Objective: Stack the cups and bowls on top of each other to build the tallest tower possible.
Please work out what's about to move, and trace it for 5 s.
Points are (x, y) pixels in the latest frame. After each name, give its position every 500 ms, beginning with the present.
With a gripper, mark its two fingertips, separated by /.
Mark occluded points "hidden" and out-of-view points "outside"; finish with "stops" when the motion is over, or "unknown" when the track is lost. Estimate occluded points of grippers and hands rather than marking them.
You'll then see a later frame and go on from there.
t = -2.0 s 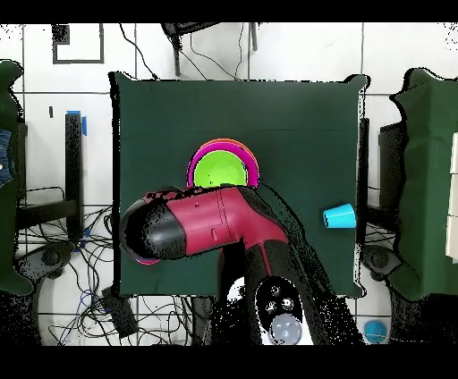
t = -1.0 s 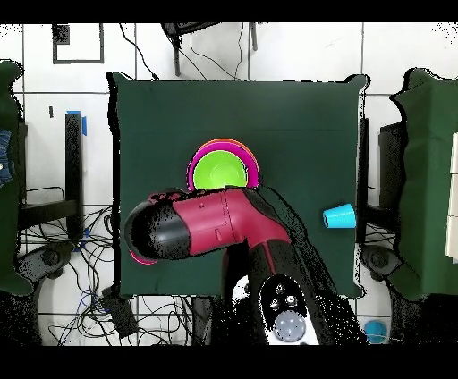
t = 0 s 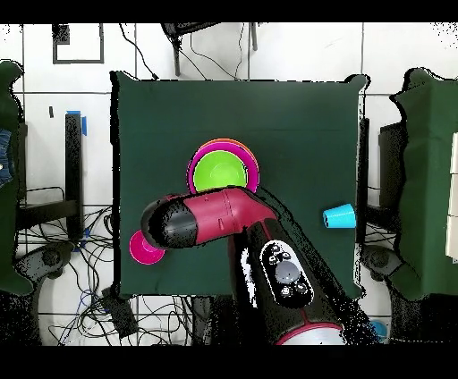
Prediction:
gripper: (183, 202)/(183, 202) (183, 199)/(183, 199) (184, 202)/(184, 202) (183, 204)/(183, 204) (177, 206)/(192, 204) (181, 207)/(195, 205) (175, 211)/(189, 208) (158, 219)/(171, 215) (155, 229)/(167, 225) (164, 221)/(177, 218) (166, 217)/(178, 214)

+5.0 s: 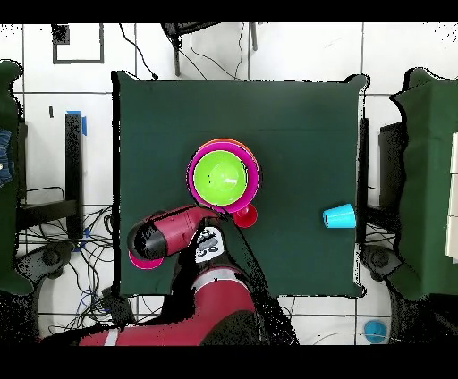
gripper: (166, 217)/(178, 214) (162, 212)/(176, 209) (154, 220)/(169, 217) (148, 232)/(162, 229) (150, 245)/(164, 242) (163, 249)/(176, 246) (179, 258)/(191, 255) (181, 264)/(193, 261) (178, 259)/(190, 256) (170, 255)/(182, 252) (168, 257)/(181, 253)

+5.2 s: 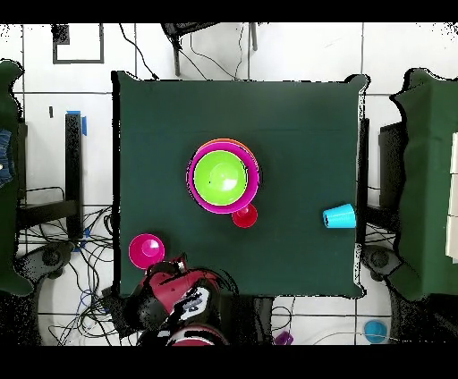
gripper: (169, 257)/(181, 254) (169, 259)/(181, 255) (162, 264)/(175, 260) (158, 264)/(171, 261) (157, 260)/(170, 257) (154, 261)/(167, 258) (154, 260)/(167, 257) (162, 260)/(175, 257) (166, 271)/(180, 268) (161, 279)/(174, 277) (154, 276)/(167, 274)

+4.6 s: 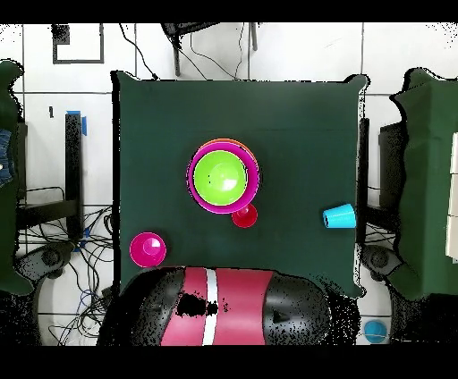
gripper: (158, 279)/(171, 276) (153, 272)/(166, 269) (157, 261)/(170, 259) (157, 266)/(170, 264) (152, 277)/(164, 274) (151, 278)/(164, 275) (154, 270)/(167, 266) (155, 263)/(168, 260) (156, 260)/(169, 257) (155, 264)/(168, 261) (154, 267)/(167, 264)

